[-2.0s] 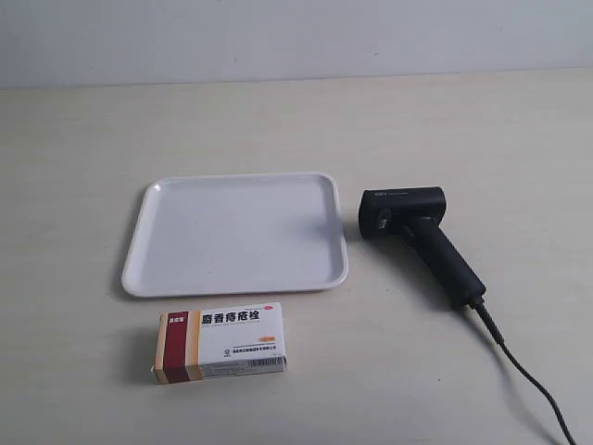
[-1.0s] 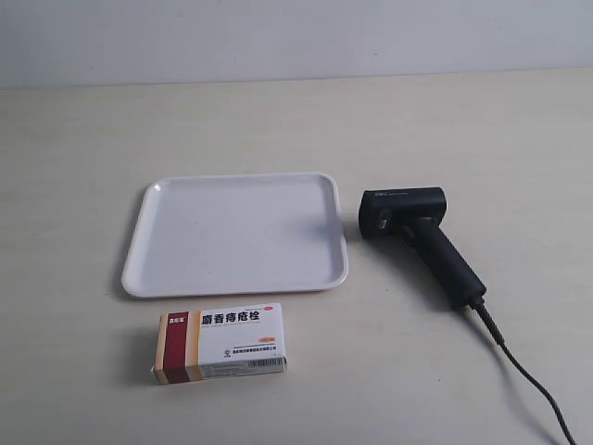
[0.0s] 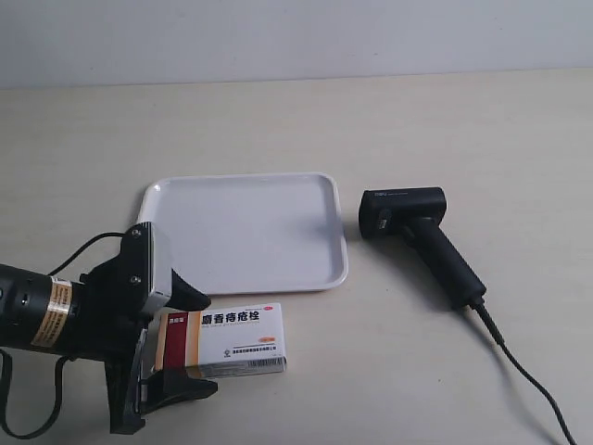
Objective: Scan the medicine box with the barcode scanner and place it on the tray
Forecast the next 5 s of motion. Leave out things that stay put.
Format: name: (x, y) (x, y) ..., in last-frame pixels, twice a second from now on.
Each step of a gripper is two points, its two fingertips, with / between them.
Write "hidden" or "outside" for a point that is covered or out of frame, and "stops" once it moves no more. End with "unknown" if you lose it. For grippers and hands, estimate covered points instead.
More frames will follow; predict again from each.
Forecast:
white and red medicine box: (221, 342) (233, 303) (204, 222) (213, 226) (213, 226) (199, 218) (199, 218) (199, 218) (199, 223) (200, 221) (205, 210)
black barcode scanner: (423, 236) (423, 236) (423, 236) (423, 236) (424, 235) (464, 183) (469, 165) (436, 179) (455, 159) (460, 155) (455, 161)
robot's left gripper: (210, 308)/(217, 388) (223, 283)/(227, 338) (198, 207)/(200, 251) (210, 212)/(210, 253) (210, 212)/(210, 253) (195, 206)/(197, 245) (194, 205)/(196, 245) (194, 205)/(196, 245) (195, 211)/(196, 251) (199, 204)/(200, 247) (201, 197)/(202, 238)
robot's right gripper: outside outside (498, 187)/(528, 187) (405, 232)/(475, 217) (391, 237)/(448, 220) (434, 192)/(479, 165) (441, 176)/(483, 145) (400, 200)/(436, 168) (441, 168)/(479, 131) (432, 164)/(469, 129) (428, 173)/(465, 140)

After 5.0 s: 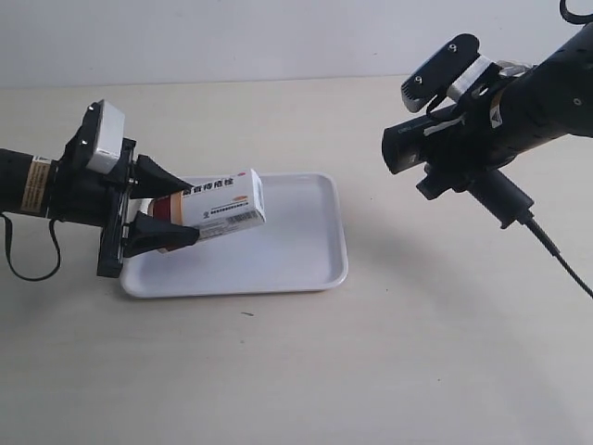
white and red medicine box: (205, 210) (206, 214) (214, 218) (217, 217) stops
black barcode scanner: (455, 161) (451, 160) (438, 193) (434, 200) (436, 204) stops
robot's left gripper: (201, 197)/(202, 238) (203, 202)/(203, 242) (202, 208)/(212, 241) (206, 206)/(219, 237) (197, 178)/(226, 227) (168, 112)/(169, 114) (61, 242)/(62, 243) outside outside outside outside
robot's right gripper: (428, 173)/(465, 140) (425, 173)/(463, 141) (414, 201)/(453, 180) (409, 211)/(450, 197) (401, 169)/(475, 154) (551, 35)/(552, 35) outside outside outside outside outside

